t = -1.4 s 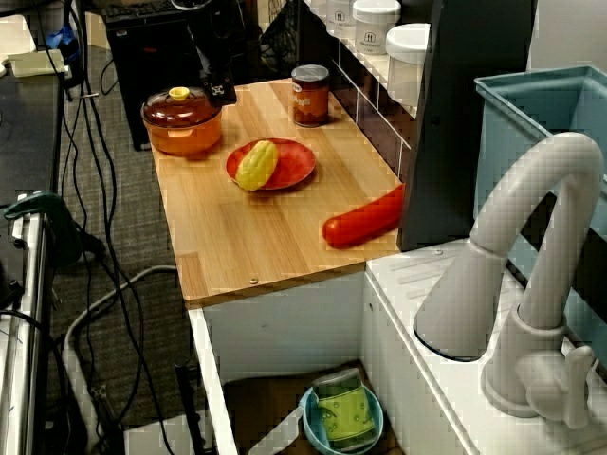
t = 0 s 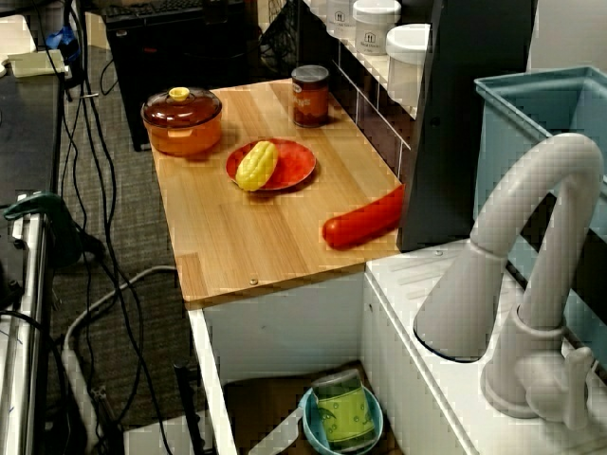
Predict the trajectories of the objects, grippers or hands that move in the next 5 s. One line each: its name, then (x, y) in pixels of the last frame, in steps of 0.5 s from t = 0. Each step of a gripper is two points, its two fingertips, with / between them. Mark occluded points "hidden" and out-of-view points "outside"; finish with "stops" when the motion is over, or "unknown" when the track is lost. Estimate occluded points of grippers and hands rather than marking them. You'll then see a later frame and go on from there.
black robot gripper: (215, 24)/(213, 11) (205, 36)/(205, 23) (194, 49)/(197, 35) (183, 61)/(188, 47) (171, 80)/(177, 65) (170, 82)/(176, 68) (176, 74)/(182, 61) (181, 81)/(185, 67) (184, 94)/(188, 80) (181, 103)/(184, 88) (180, 103)/(182, 92)

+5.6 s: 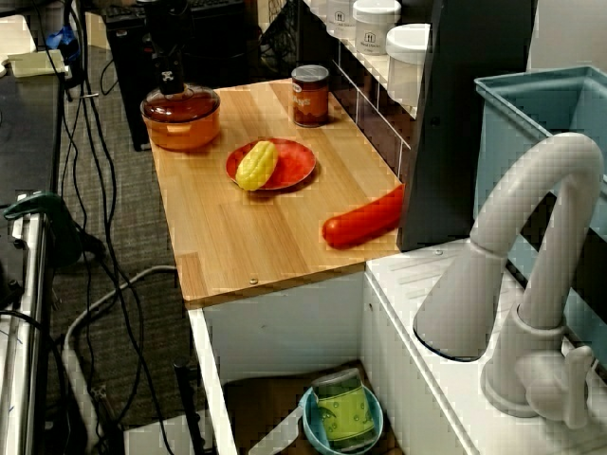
black robot gripper: (173, 93)/(175, 87) (173, 66)/(177, 56) (176, 65)/(180, 52) (175, 74)/(179, 61) (174, 84)/(178, 69) (172, 89)/(177, 75) (175, 88)/(179, 74) (181, 96)/(184, 82) (181, 100)/(183, 86) (180, 100)/(181, 89) (175, 97)/(177, 88)

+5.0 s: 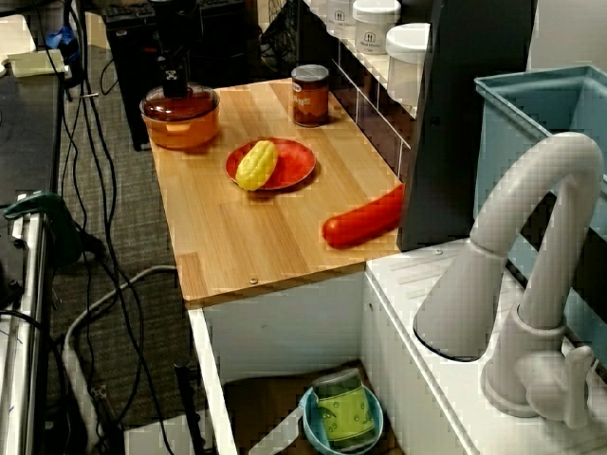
dark transparent lid with yellow knob: (179, 101) (177, 97) (179, 96) (179, 96) (179, 96) (179, 96) (179, 96) (179, 96) (180, 92) (183, 82) (190, 65)
black robot gripper: (175, 97)/(177, 88) (168, 87)/(172, 80) (164, 81)/(172, 69) (166, 81)/(173, 68) (173, 80)/(178, 66) (176, 85)/(181, 72) (175, 93)/(179, 81) (175, 93)/(178, 83) (176, 88)/(180, 79) (180, 78)/(183, 68) (187, 62)/(191, 52)

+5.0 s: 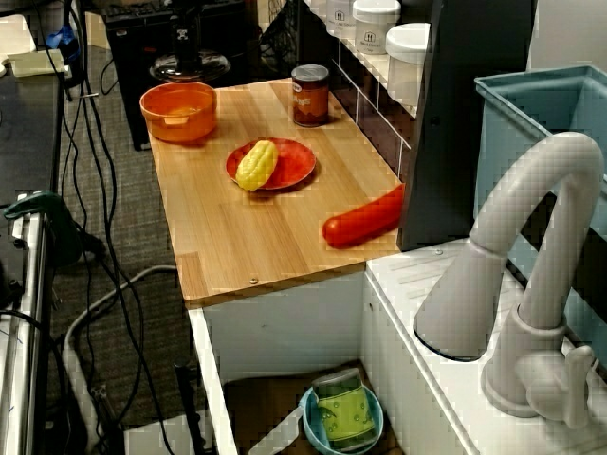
dark transparent lid with yellow knob: (190, 65) (208, 79) (214, 99) (201, 116) (188, 133) (190, 148) (202, 160) stops
black robot gripper: (187, 62)/(191, 52) (203, 75)/(207, 66) (208, 95)/(211, 85) (193, 113)/(198, 103) (179, 131)/(185, 121) (182, 146)/(188, 135) (195, 158)/(202, 148) (198, 164)/(204, 153) (198, 161)/(204, 150) (197, 159)/(205, 146) (196, 161)/(211, 136)

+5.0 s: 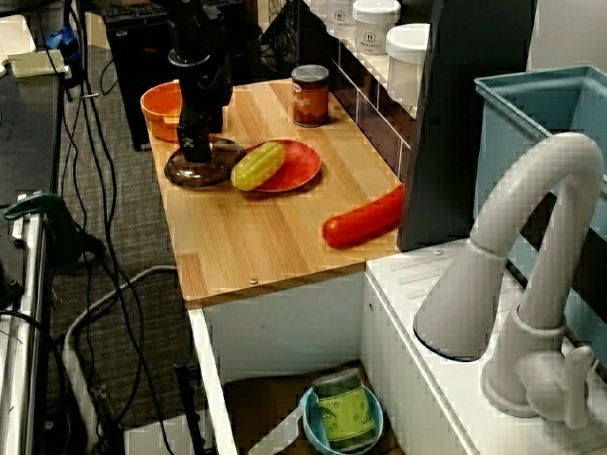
black robot gripper: (196, 161)/(211, 136) (205, 146)/(220, 118) (218, 140)/(227, 113) (230, 134)/(235, 108) (242, 131)/(237, 106) (251, 135)/(232, 112) (263, 140)/(238, 118) (275, 154)/(248, 132) (280, 171)/(253, 147) (281, 173)/(256, 149) (279, 175)/(258, 152)

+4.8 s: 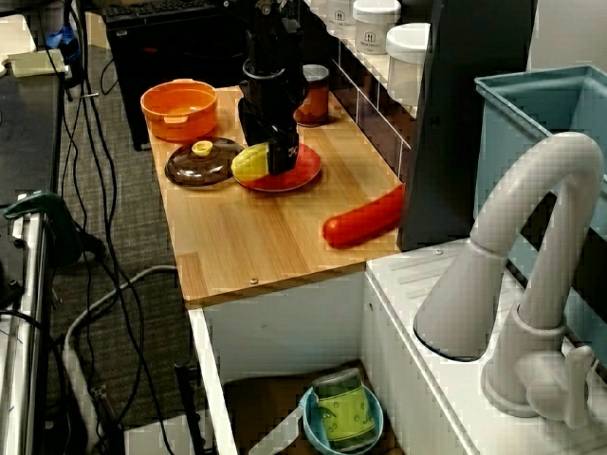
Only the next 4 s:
yellow toy corn cob: (262, 160) (254, 163) (251, 158) (254, 143) (251, 113) (246, 97) (236, 84) (224, 73) (212, 66)
black robot gripper: (281, 173)/(257, 151) (276, 176)/(259, 154) (275, 173)/(261, 151) (278, 157)/(265, 136) (274, 127)/(263, 107) (265, 111)/(256, 92) (255, 99)/(248, 80) (242, 88)/(236, 70) (229, 81)/(224, 63)

